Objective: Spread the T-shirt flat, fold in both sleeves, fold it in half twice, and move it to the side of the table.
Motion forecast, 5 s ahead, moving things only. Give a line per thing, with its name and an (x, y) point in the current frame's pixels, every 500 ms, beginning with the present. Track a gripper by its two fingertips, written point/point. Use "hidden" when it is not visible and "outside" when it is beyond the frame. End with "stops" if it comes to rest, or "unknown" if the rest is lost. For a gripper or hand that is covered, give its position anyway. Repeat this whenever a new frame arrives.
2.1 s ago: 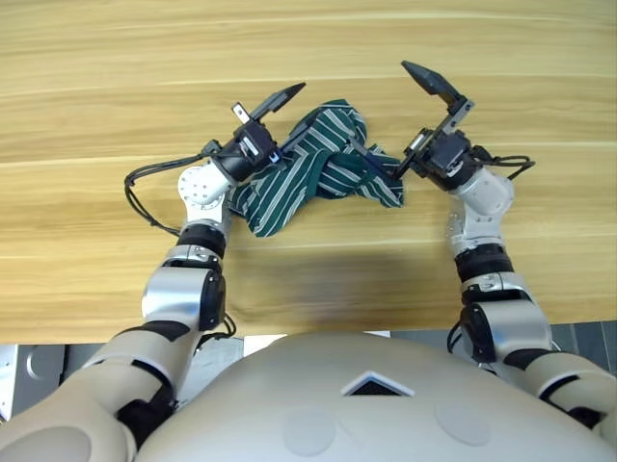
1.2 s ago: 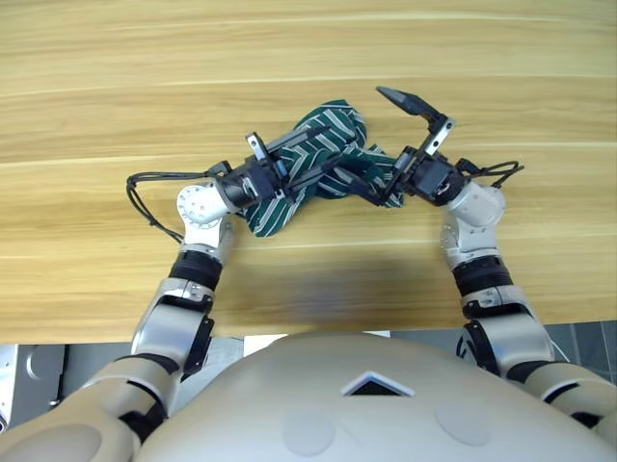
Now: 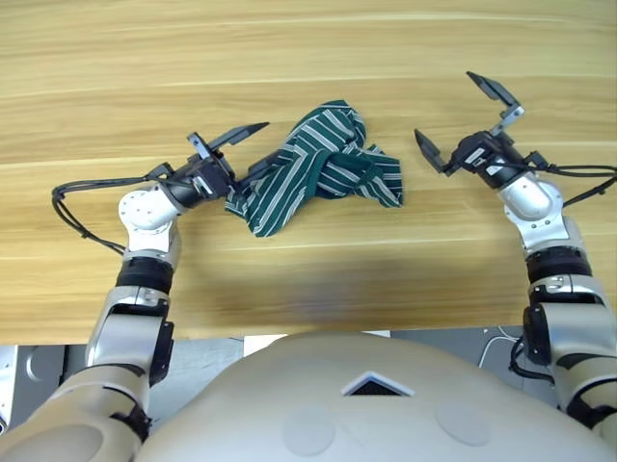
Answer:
green striped T-shirt: (313, 170) (314, 170) (322, 164) (324, 156) (297, 158) (291, 159) (291, 159) (291, 160) (291, 160) (295, 157) (323, 196)
left gripper: (269, 122)/(283, 149) (258, 166)/(267, 188) (242, 170)/(247, 189) (212, 156)/(216, 175) (167, 141)/(177, 161) (126, 77)/(146, 104) (205, 197)/(204, 220) (196, 174)/(202, 193) (197, 181)/(200, 192) (201, 182)/(202, 187) (206, 198)/(207, 205)
right gripper: (467, 71)/(415, 129) (419, 101)/(385, 159) (425, 106)/(398, 164) (475, 87)/(438, 144) (490, 90)/(443, 146) (469, 98)/(422, 158) (382, 200)/(375, 252) (366, 175)/(362, 221) (364, 198)/(362, 221) (373, 202)/(373, 208) (458, 202)/(456, 210)

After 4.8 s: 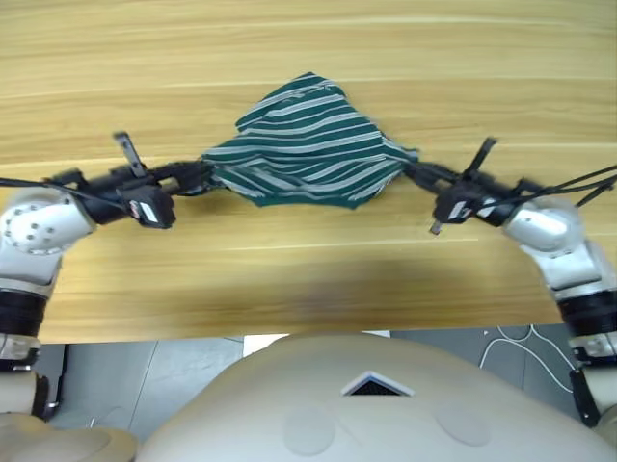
green striped T-shirt: (308, 147) (347, 269) (326, 67) (327, 72) (327, 100) (326, 134) (324, 165) (323, 166) (325, 175) (332, 223) (340, 271)
left gripper: (212, 167)/(214, 174) (197, 245)/(197, 252) outside (227, 116)/(229, 122) (233, 159)/(235, 165) (242, 212)/(242, 218) (251, 262)/(249, 268) (244, 248)/(243, 254) (242, 246)/(241, 252) (227, 234)/(225, 240) (212, 221)/(210, 228)
right gripper: (406, 163)/(403, 169) (536, 261)/(536, 270) outside (439, 83)/(435, 90) (431, 135)/(427, 149) (422, 201)/(417, 223) (415, 257)/(410, 290) (424, 227)/(421, 261) (429, 237)/(428, 255) (455, 236)/(455, 248) (481, 235)/(483, 242)

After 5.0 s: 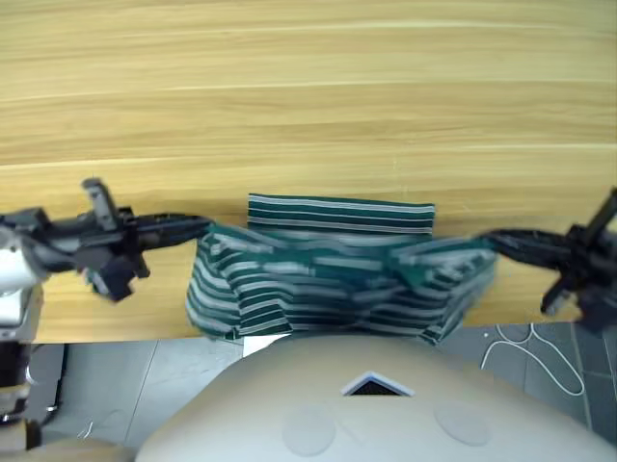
green striped T-shirt: (340, 271) hidden hidden (335, 138) (334, 146) (334, 149) (335, 149) (335, 149) (335, 149) (338, 149) (343, 147)
left gripper: (212, 221)/(210, 228) outside outside (245, 220)/(244, 226) (251, 231)/(250, 238) (234, 229)/(237, 253) (204, 171)/(210, 197) (200, 157)/(205, 176) (203, 157)/(205, 168) (221, 155)/(221, 161) (262, 149)/(261, 155)
right gripper: (481, 235)/(483, 242) outside outside (429, 224)/(427, 231) (423, 236)/(421, 245) (444, 215)/(431, 248) (448, 207)/(434, 246) (446, 208)/(433, 246) (444, 209)/(431, 248) (440, 210)/(428, 249) (435, 212)/(424, 251)

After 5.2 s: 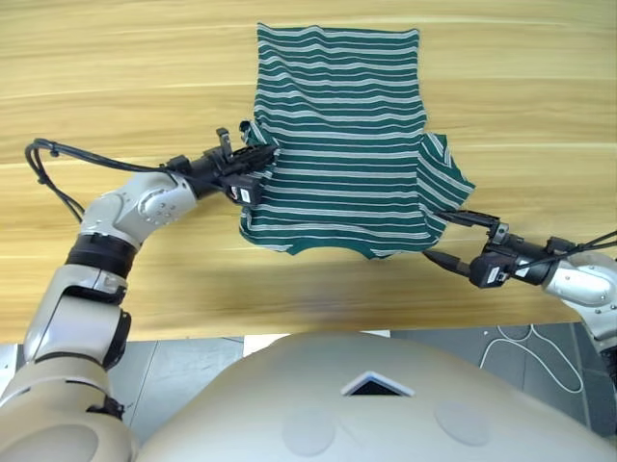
left gripper: (278, 146)/(277, 153) (295, 153)/(294, 160) (308, 154)/(308, 164) (311, 147)/(312, 174) (309, 132)/(311, 168) (306, 124)/(310, 162) (306, 123)/(311, 160) (307, 121)/(313, 159) (309, 120)/(315, 158) (314, 120)/(319, 157) (310, 125)/(315, 163)
right gripper: (433, 213)/(422, 252) (431, 212)/(420, 250) (431, 211)/(418, 248) (485, 163)/(458, 209) (499, 148)/(474, 193) (480, 167)/(468, 195) (472, 180)/(469, 191) (458, 178)/(457, 184) (432, 168)/(431, 175) (392, 161)/(390, 168) (374, 169)/(373, 178)

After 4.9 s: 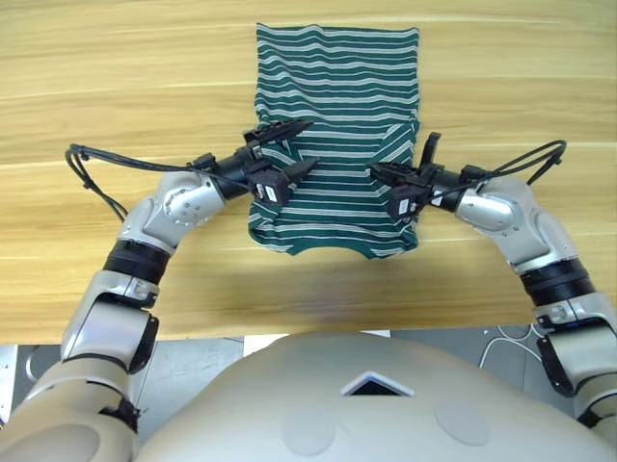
green striped T-shirt: (335, 142) (335, 143) (335, 143) (335, 143) (335, 143) (335, 143) (335, 143) (335, 160) (334, 202) (336, 149) (332, 139)
left gripper: (315, 120)/(320, 158) (290, 142)/(295, 183) (264, 165)/(269, 207) (239, 187)/(244, 232) (259, 187)/(257, 229) (272, 223)/(266, 242) (271, 231)/(268, 237) (261, 241)/(258, 248) (255, 265)/(251, 274) (244, 132)/(241, 141) (251, 115)/(249, 123)
right gripper: (371, 166)/(370, 172) (386, 185)/(385, 201) (401, 205)/(400, 231) (416, 224)/(415, 260) (409, 222)/(408, 250) (408, 237)/(408, 245) (407, 236)/(407, 244) (422, 246)/(423, 255) (445, 266)/(448, 275) (451, 115)/(450, 125) (438, 95)/(433, 109)

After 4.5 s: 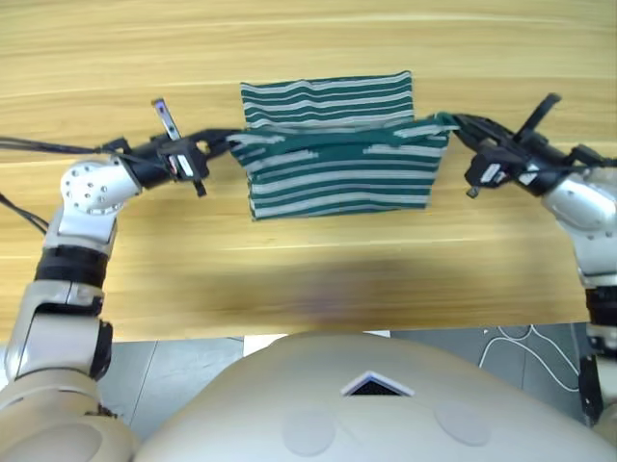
green striped T-shirt: (336, 149) (332, 139) (328, 128) (325, 122) (324, 122) (318, 137) (313, 158) stops
left gripper: (244, 132)/(241, 141) (251, 115)/(249, 123) (258, 99)/(257, 106) (262, 89)/(262, 95) outside (165, 0)/(192, 0) (201, 49)/(220, 59) (267, 123)/(275, 145) (263, 123)/(270, 143) (268, 123)/(277, 143) (167, 0)/(198, 13)
right gripper: (451, 115)/(450, 125) (438, 95)/(433, 109) (424, 74)/(415, 93) (411, 43)/(391, 74) (406, 47)/(381, 92) (402, 132)/(385, 185) (357, 116)/(334, 172) (313, 8)/(286, 59) (334, 14)/(302, 57) (386, 0)/(337, 25) (382, 111)/(371, 159)

